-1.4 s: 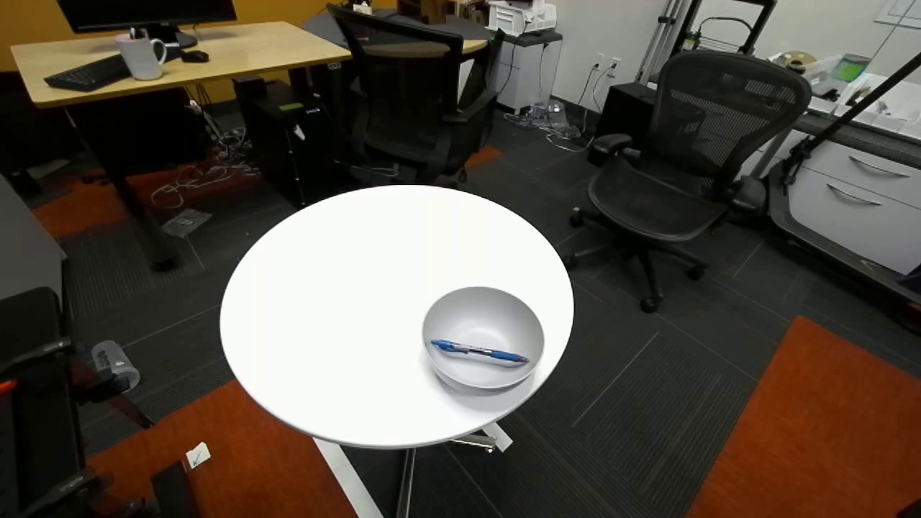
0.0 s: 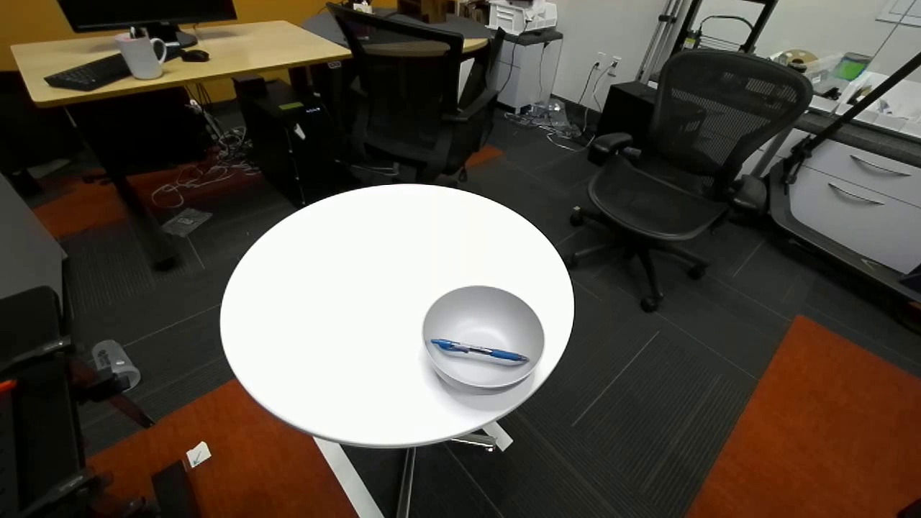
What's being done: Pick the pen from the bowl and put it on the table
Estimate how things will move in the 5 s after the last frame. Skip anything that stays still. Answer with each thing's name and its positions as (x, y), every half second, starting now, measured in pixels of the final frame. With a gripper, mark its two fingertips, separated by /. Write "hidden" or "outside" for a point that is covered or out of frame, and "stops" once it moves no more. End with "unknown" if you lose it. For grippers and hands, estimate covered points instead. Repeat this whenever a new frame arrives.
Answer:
gripper: outside (118, 100)/(88, 44) (258, 168)/(259, 120) (378, 295)/(382, 237) (487, 333)/(481, 273) (514, 324)/(504, 271) (502, 332)/(494, 281) (496, 348)/(488, 298) (488, 364)/(481, 314) (486, 374)/(481, 334) (485, 365)/(483, 352)

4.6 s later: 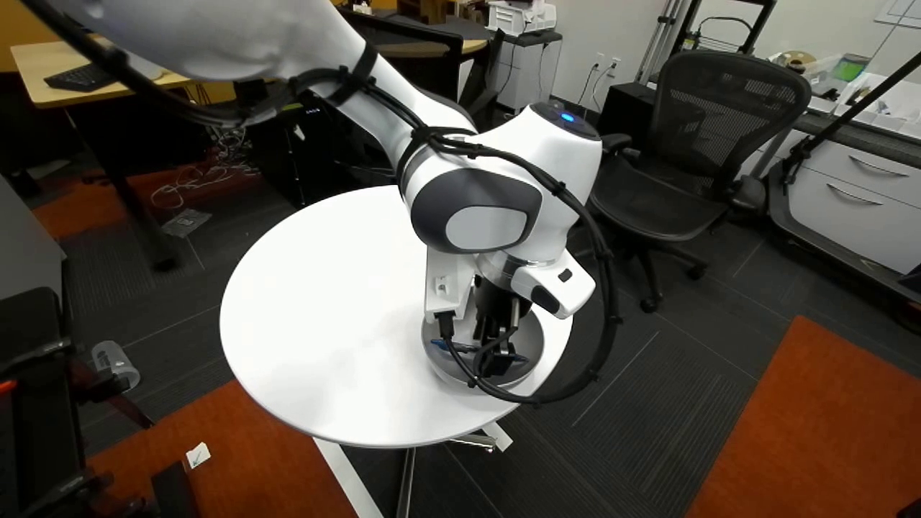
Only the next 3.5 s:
blue pen: (479, 351) (481, 351) (481, 279) (481, 201) (387, 186) (346, 226) (341, 275) (348, 299)
gripper: (484, 374)/(480, 339) (486, 361)/(485, 354) (512, 324)/(511, 318) (497, 216)/(495, 211) (397, 192)/(395, 188) (356, 236)/(355, 231) (349, 283)/(348, 278) (351, 301)/(351, 282)

